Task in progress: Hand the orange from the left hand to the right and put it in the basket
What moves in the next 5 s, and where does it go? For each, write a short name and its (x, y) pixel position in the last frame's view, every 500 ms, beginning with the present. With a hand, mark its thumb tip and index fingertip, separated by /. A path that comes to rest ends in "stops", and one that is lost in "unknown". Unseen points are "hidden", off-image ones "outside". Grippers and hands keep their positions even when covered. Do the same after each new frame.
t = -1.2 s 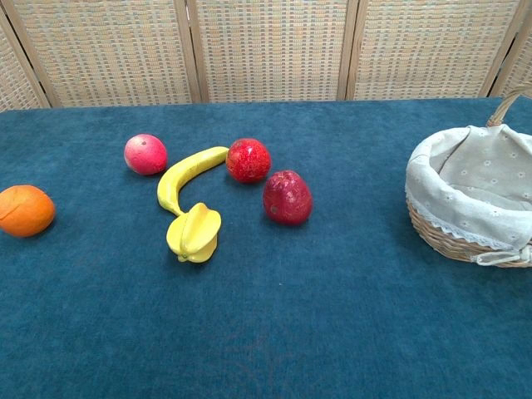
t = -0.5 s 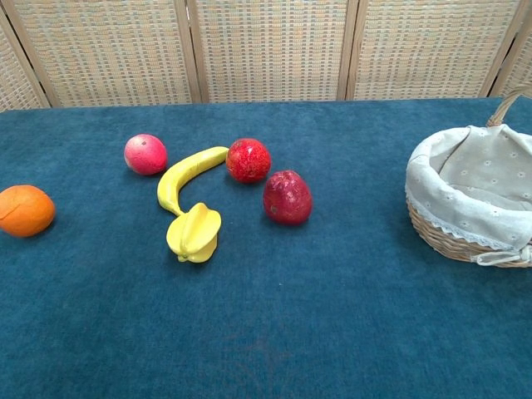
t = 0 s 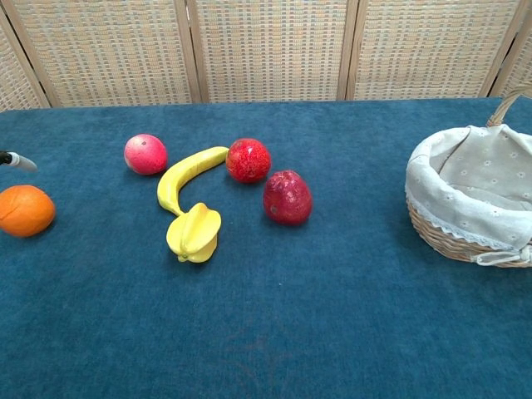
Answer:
orange: (24, 211) (27, 196) (96, 148) (236, 225) (301, 262) (327, 267) (318, 269) (290, 275) (291, 275) (291, 275) (344, 186)
left robot hand: (0, 223)/(36, 170) (18, 222)/(48, 175) (86, 185)/(127, 124) (213, 258)/(271, 212) (237, 262)/(328, 190) (85, 163)/(139, 52) outside outside outside outside outside
right robot hand: outside outside outside outside outside outside outside (468, 216)/(356, 99) (356, 279)/(244, 193) (316, 312)/(241, 269) (353, 225)/(303, 192)

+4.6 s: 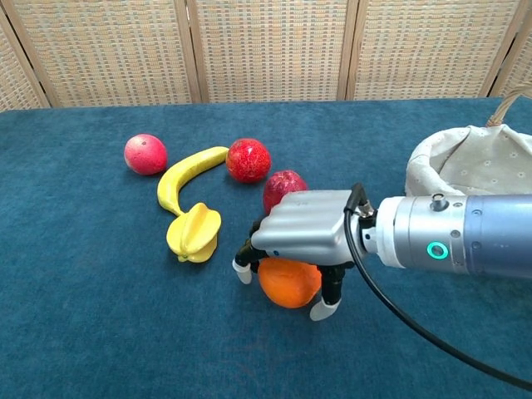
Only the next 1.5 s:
orange: (290, 275) (357, 164) (429, 83) (502, 114)
right robot hand: (313, 317)/(248, 282) (363, 202)/(317, 169) (422, 118)/(390, 87) (500, 148)/(462, 121)

